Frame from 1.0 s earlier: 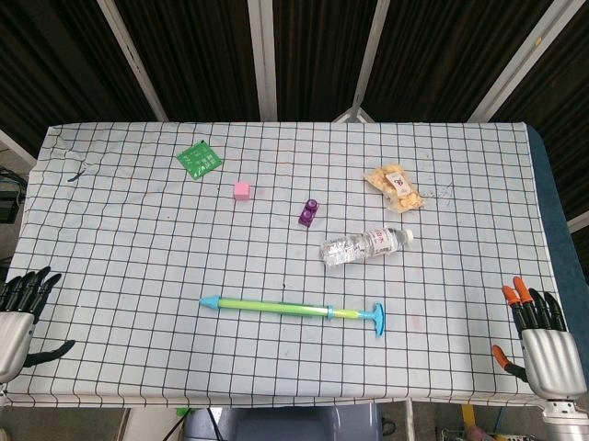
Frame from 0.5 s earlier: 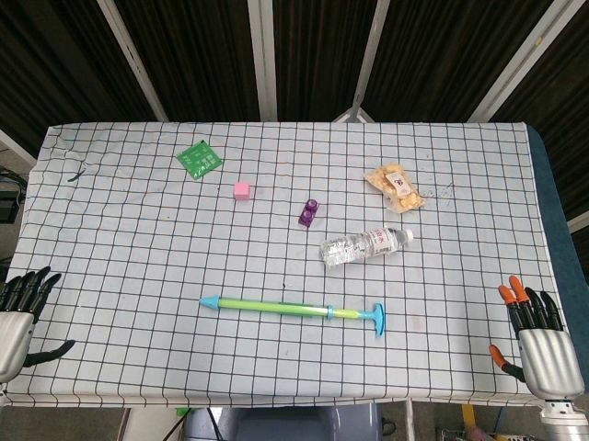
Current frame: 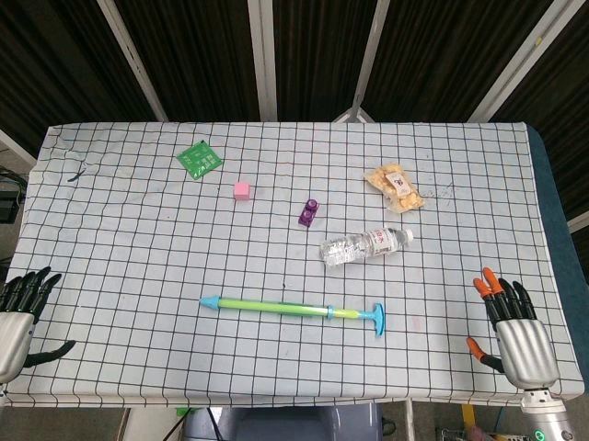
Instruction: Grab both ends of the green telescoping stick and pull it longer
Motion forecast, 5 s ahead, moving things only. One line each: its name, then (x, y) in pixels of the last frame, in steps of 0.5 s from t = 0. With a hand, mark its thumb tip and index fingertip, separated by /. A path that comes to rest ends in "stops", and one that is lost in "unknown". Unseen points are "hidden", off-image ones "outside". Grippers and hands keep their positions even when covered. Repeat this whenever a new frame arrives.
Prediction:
left robot hand: (75, 342)/(61, 275) (75, 343)/(63, 276) (75, 343)/(62, 277) (75, 343)/(63, 277) (75, 343)/(63, 277) (82, 342)/(73, 275) (118, 321)/(123, 258) (176, 301)/(184, 264) (210, 314)/(219, 281) (226, 318)/(233, 290) (232, 317)/(237, 294)
right robot hand: (469, 339)/(476, 280) (401, 331)/(399, 295) (359, 333)/(355, 307) (356, 329)/(355, 307) (356, 324)/(357, 310) (362, 324)/(363, 310) (359, 325)/(360, 311) (358, 324)/(359, 311) (359, 326)/(360, 312) (361, 327)/(362, 313) (364, 328)/(365, 313)

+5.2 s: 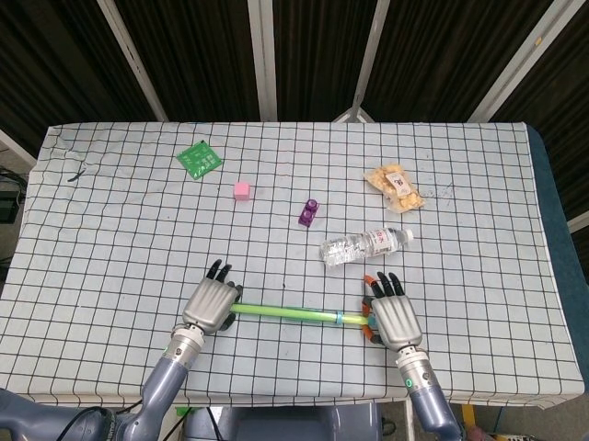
green and blue telescoping stick: (303, 314) (299, 310) (296, 305) (294, 299) (295, 291) (299, 286) (305, 280) (309, 271) stops
left robot hand: (234, 316)/(238, 296) (230, 313)/(233, 293) (215, 309)/(217, 290) (194, 304)/(196, 285) (179, 298)/(179, 279) (170, 294)/(170, 275) (169, 299)/(172, 268) (166, 310)/(174, 259) (143, 324)/(145, 265) (96, 344)/(88, 277) (71, 350)/(58, 283)
right robot hand: (365, 328)/(366, 313) (366, 323)/(367, 309) (375, 317)/(376, 303) (389, 310)/(391, 296) (407, 301)/(409, 288) (422, 295)/(426, 281) (433, 294)/(436, 265) (444, 297)/(445, 245) (459, 311)/(463, 257) (488, 333)/(500, 275) (510, 341)/(526, 283)

